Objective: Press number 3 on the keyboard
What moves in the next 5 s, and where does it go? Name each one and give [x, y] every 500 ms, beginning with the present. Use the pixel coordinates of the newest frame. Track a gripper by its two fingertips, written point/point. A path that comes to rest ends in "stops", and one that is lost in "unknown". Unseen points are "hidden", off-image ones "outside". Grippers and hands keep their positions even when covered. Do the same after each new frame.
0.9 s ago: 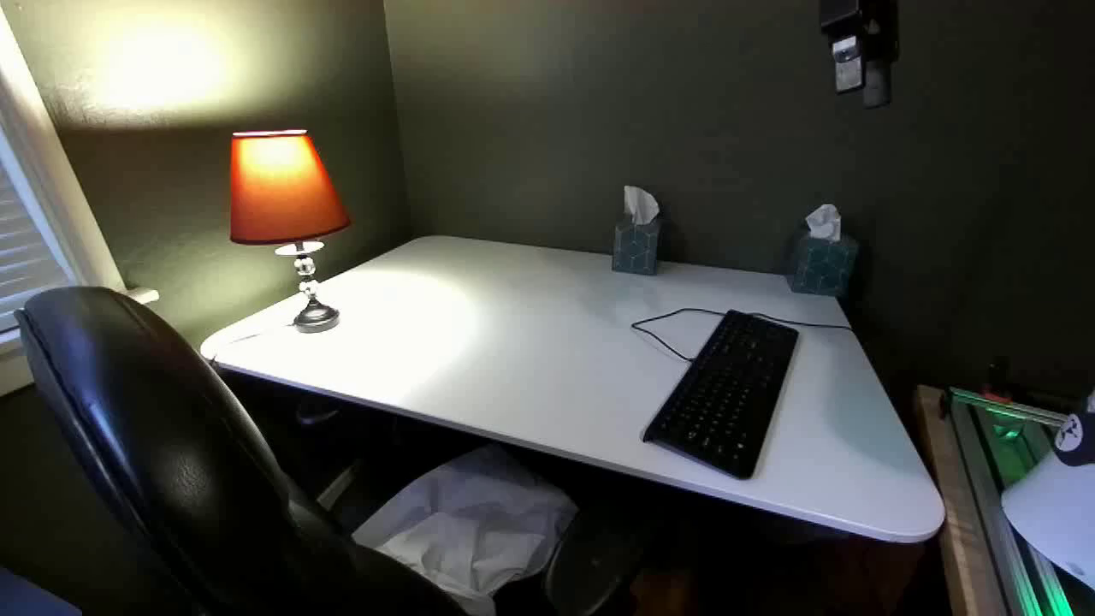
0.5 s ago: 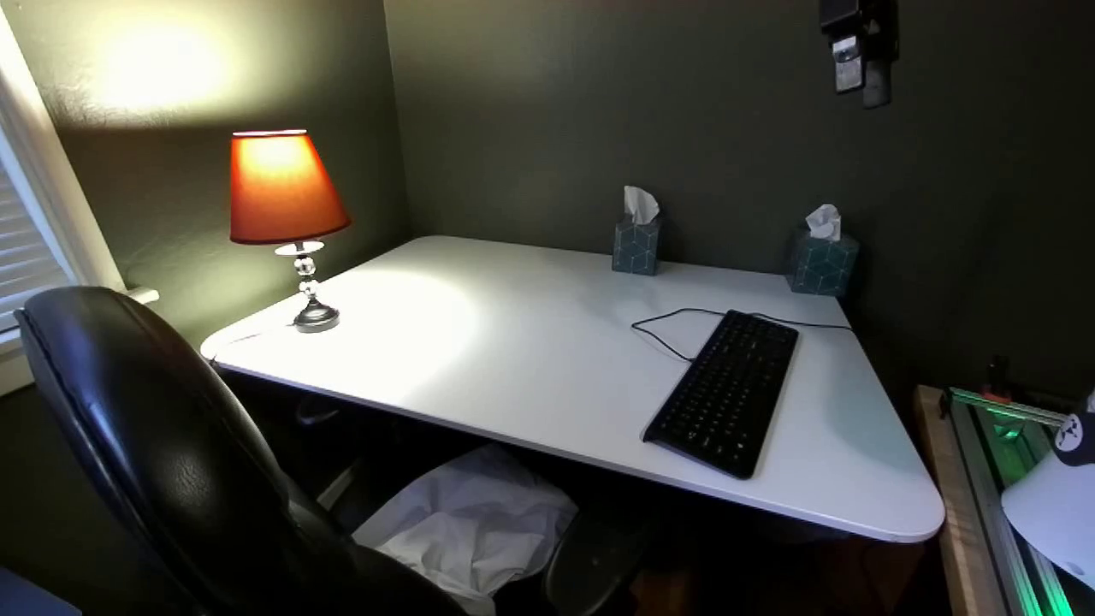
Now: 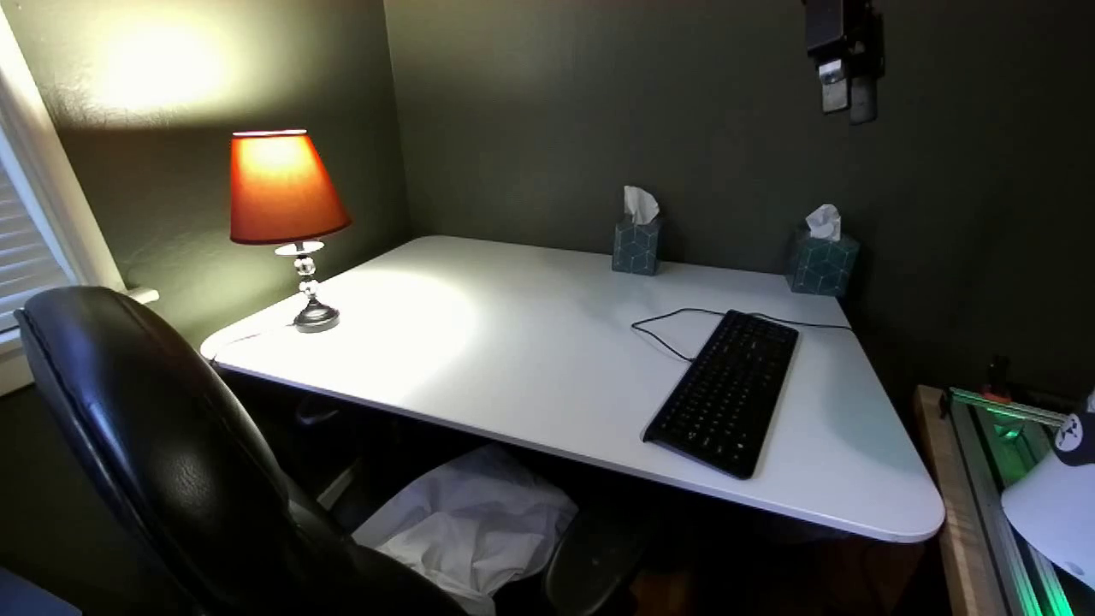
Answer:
gripper: [864, 122]/[840, 114] [814, 201]/[796, 212] [769, 264]/[756, 284] [740, 315]/[726, 340] [733, 346]/[721, 373] [727, 375]/[722, 387] [717, 393]/[716, 393] [705, 399]/[705, 399] [704, 400]/[704, 401] [701, 403]/[701, 403] [696, 407]/[696, 407]

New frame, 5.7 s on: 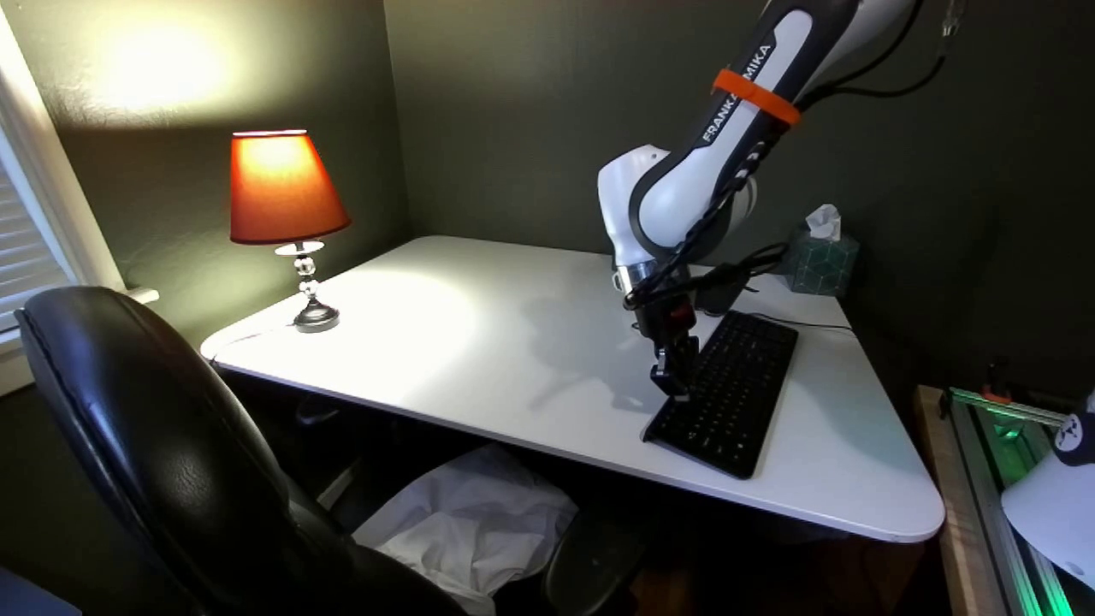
gripper: [691, 412]/[691, 412] [689, 415]/[689, 415] [689, 416]/[689, 417] [689, 416]/[689, 417] [689, 412]/[689, 413] [690, 402]/[687, 408] [700, 378]/[686, 401] [702, 358]/[685, 387] [710, 350]/[692, 378] stops

